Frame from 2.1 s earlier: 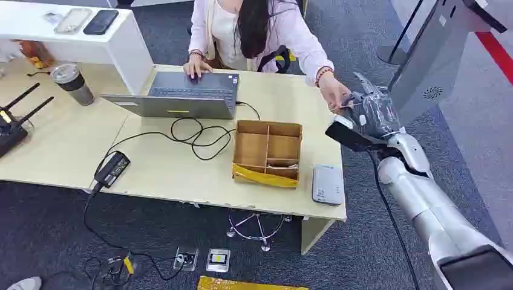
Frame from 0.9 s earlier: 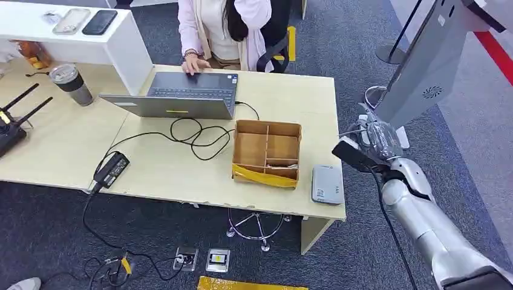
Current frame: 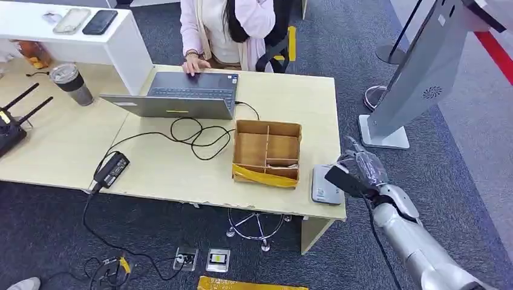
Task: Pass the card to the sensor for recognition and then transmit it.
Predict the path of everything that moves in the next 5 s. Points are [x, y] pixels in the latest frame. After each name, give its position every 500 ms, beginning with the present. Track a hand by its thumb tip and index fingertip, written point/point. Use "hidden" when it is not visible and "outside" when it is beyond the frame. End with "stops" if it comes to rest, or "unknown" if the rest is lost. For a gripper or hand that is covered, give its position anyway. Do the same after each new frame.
white printed card: [344, 161] [354, 165] [357, 170] [355, 163] [350, 186] [353, 199] [358, 202] [356, 180] [338, 180] stops
robot hand: [344, 164]/[345, 156] [356, 169]/[358, 161] [358, 173]/[361, 165] [357, 167]/[358, 159] [350, 190]/[352, 182] [354, 202]/[355, 194] [358, 205]/[360, 197] [357, 183]/[358, 175] [339, 183]/[339, 174] stops
human hand on the right: outside [244, 62]/[244, 69] [254, 76]/[258, 85] [255, 77]/[260, 85] [254, 76]/[260, 85] [253, 76]/[257, 85] stops

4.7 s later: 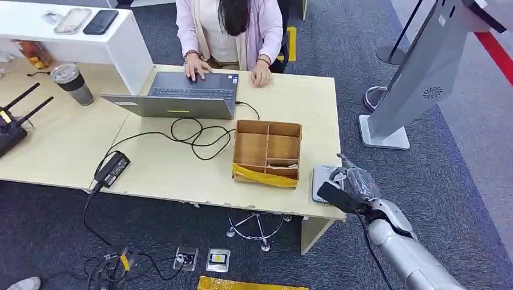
white printed card: [335, 179] [337, 178] [337, 140] [333, 103] [327, 94] [322, 96] [302, 96] [278, 94] [266, 95] stops
robot hand: [336, 183]/[335, 174] [338, 181]/[337, 173] [337, 143]/[335, 134] [334, 106]/[331, 97] [330, 98]/[326, 90] [328, 100]/[321, 90] [332, 107]/[326, 85] [337, 114]/[332, 78] [344, 130]/[349, 83] [347, 158]/[361, 105] [339, 183]/[356, 128]
human hand on the left: [212, 71]/[204, 79] [211, 71]/[202, 79] [211, 71]/[201, 79] [211, 71]/[199, 80] [211, 70]/[198, 76] [211, 70]/[197, 75] [212, 70]/[199, 77] [212, 70]/[202, 79] [208, 67]/[201, 74] [202, 64]/[198, 69] [209, 42]/[207, 47]
human hand on the right: [252, 76]/[255, 85] [252, 76]/[255, 85] [252, 76]/[255, 85] [252, 76]/[255, 85] [275, 77]/[279, 88] [311, 84]/[310, 97] [300, 85]/[302, 95] [277, 85]/[284, 90] [267, 82]/[273, 86] [250, 33]/[246, 38] [233, 12]/[228, 17]

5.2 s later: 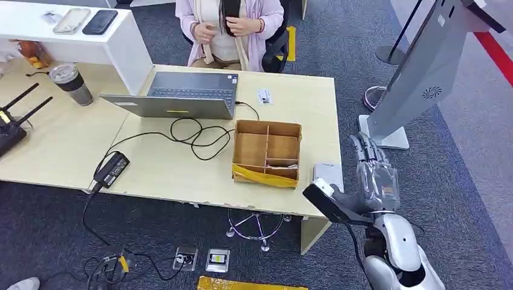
robot hand: [334, 191]/[352, 136] [314, 185]/[334, 135] [297, 181]/[316, 133] [289, 182]/[307, 134] [285, 188]/[297, 142] [289, 188]/[295, 145] [290, 186]/[293, 144] [289, 183]/[292, 140] [289, 184]/[292, 142] [287, 182]/[290, 141] [282, 178]/[284, 135]
human hand on the left: [215, 28]/[215, 34] [214, 3]/[218, 5] [205, 3]/[209, 1] [200, 5]/[203, 1] [200, 5]/[203, 1] [200, 4]/[204, 1] [201, 3]/[204, 1] [201, 3]/[204, 1] [201, 3]/[204, 1] [205, 3]/[208, 1] [213, 1]/[216, 3]
human hand on the right: [230, 18]/[227, 23] [216, 21]/[210, 24] [214, 12]/[208, 17] [221, 3]/[214, 8] [217, 1]/[210, 5] [213, 0]/[205, 2] [212, 0]/[204, 2] [211, 0]/[204, 2] [212, 0]/[205, 3] [216, 0]/[209, 2] [224, 2]/[218, 0]

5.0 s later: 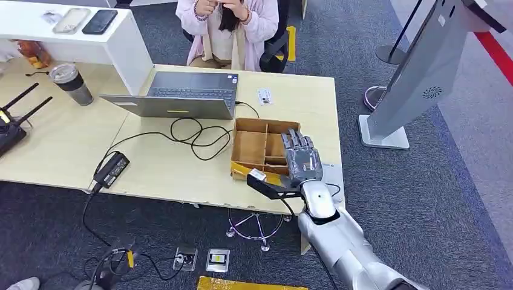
yellow printed card: [280, 166] [280, 166] [280, 166] [280, 165] [280, 163] [281, 160] [282, 157] [283, 155] stops
robot hand: [282, 178]/[284, 135] [279, 178]/[278, 133] [274, 179]/[273, 135] [271, 172]/[268, 148] [275, 168]/[270, 158] [280, 168]/[275, 157] [278, 165]/[280, 149] [266, 161]/[285, 127] [269, 162]/[289, 127] [278, 168]/[295, 130] [272, 165]/[286, 122]
human hand on the left: [213, 1]/[216, 3] [216, 0]/[220, 2] [214, 0]/[216, 2] [212, 0]/[214, 3] [212, 1]/[215, 3] [212, 0]/[216, 2] [212, 0]/[216, 2] [212, 0]/[216, 2] [218, 2]/[224, 6] [221, 8]/[227, 14] [226, 5]/[233, 6]
human hand on the right: [224, 2]/[218, 0] [230, 2]/[228, 0] [236, 2]/[233, 6] [234, 5]/[229, 8] [239, 10]/[234, 15] [232, 1]/[227, 0] [233, 1]/[228, 1] [228, 1]/[222, 2] [232, 1]/[228, 0] [236, 2]/[232, 0] [242, 1]/[238, 2]

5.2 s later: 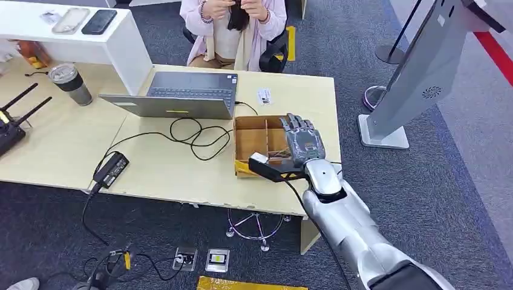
yellow printed card: [283, 153] [283, 155] [283, 155] [283, 155] [283, 155] [283, 156] [283, 156] [283, 156] [288, 146] [293, 128] [300, 110]
robot hand: [270, 164]/[283, 119] [264, 168]/[270, 121] [266, 168]/[271, 123] [272, 167]/[276, 125] [278, 166]/[281, 127] [283, 164]/[284, 136] [287, 163]/[288, 145] [290, 161]/[290, 151] [294, 151]/[294, 140] [299, 133]/[299, 121] [307, 114]/[307, 103]
human hand on the left: [228, 4]/[235, 3] [227, 3]/[232, 1] [226, 3]/[230, 2] [228, 15]/[232, 16] [232, 34]/[234, 38] [233, 33]/[235, 37] [233, 32]/[237, 36] [232, 31]/[235, 36] [229, 25]/[231, 30] [225, 14]/[227, 17] [219, 38]/[218, 41]
human hand on the right: [244, 1]/[240, 3] [242, 1]/[237, 3] [241, 4]/[236, 8] [244, 10]/[240, 16] [248, 18]/[244, 24] [247, 18]/[242, 25] [245, 18]/[239, 25] [240, 21]/[233, 28] [236, 22]/[229, 29] [243, 22]/[238, 28] [263, 40]/[263, 45]

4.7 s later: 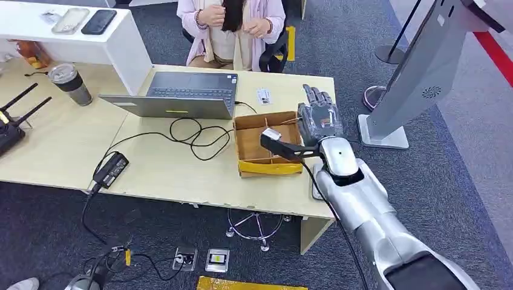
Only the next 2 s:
yellow printed card: [294, 120] [304, 103] [307, 95] [309, 95] [295, 95]
robot hand: [301, 125]/[301, 114] [310, 107]/[311, 96] [316, 100]/[316, 90] [312, 104]/[317, 83] [309, 111]/[324, 70]
human hand on the left: [223, 9]/[225, 12] [216, 57]/[214, 61] [214, 65]/[211, 70] stops
human hand on the right: [248, 23]/[243, 29] [272, 52]/[276, 56] [302, 83]/[300, 91] [312, 90]/[307, 98] [297, 87]/[298, 93]

